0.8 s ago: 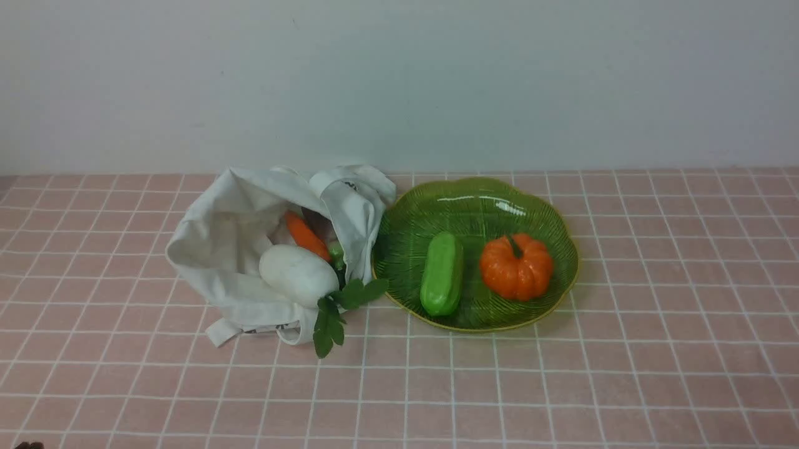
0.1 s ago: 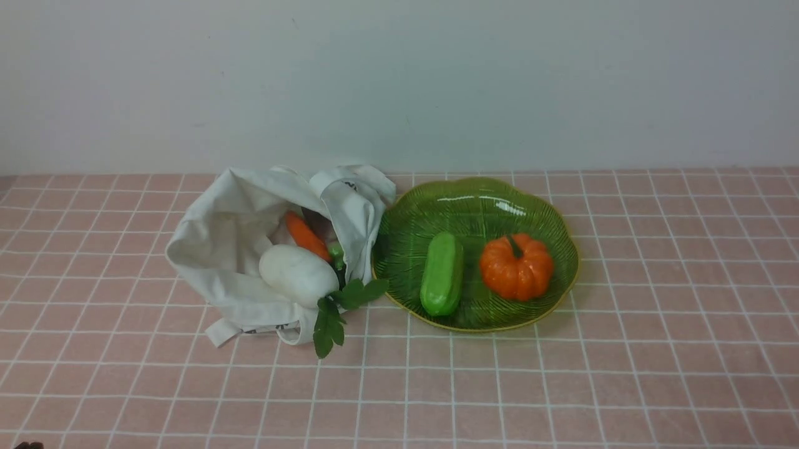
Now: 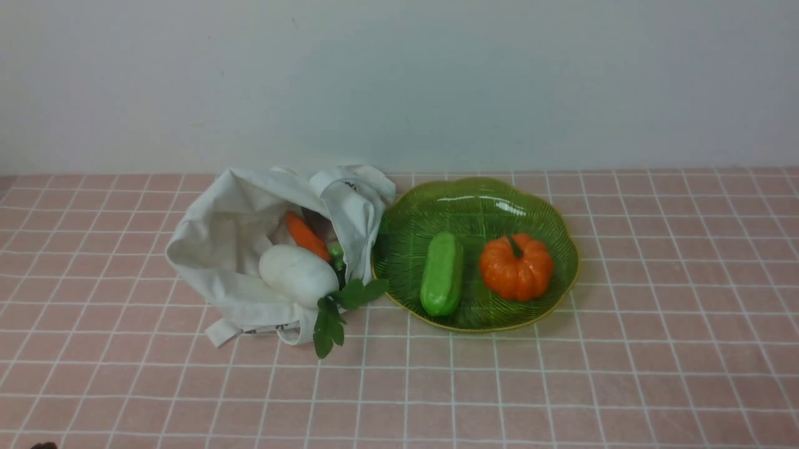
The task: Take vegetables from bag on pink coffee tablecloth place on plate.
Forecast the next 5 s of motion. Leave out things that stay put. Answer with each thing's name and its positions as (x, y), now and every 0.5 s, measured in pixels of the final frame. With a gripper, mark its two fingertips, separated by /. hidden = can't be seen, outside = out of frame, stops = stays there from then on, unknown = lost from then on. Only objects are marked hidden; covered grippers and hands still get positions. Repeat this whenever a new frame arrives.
white radish with green leaves: (306, 282) (306, 282) (306, 282) (306, 282) (305, 285) (301, 287) (390, 273) (479, 261) (467, 262) stops
green cucumber: (442, 273) (442, 273) (442, 273) (442, 273) (442, 273) (442, 273) (442, 273) (441, 272) (428, 267) (422, 266) (422, 266)
robot's left gripper: outside outside (84, 407)/(84, 407) (256, 292)/(275, 281) (267, 278)/(304, 248) (276, 288)/(308, 266) (360, 215)/(401, 209) (475, 230)/(512, 237) (452, 205)/(503, 213) (367, 80)/(367, 80) (148, 337)/(148, 337)

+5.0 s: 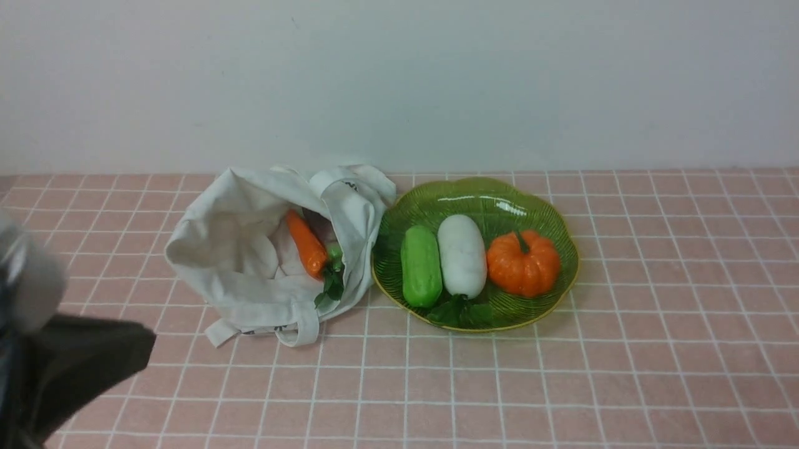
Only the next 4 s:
robot's left gripper: (148, 337)/(148, 337) (73, 428)/(73, 428) (95, 446)/(95, 446) outside outside stops

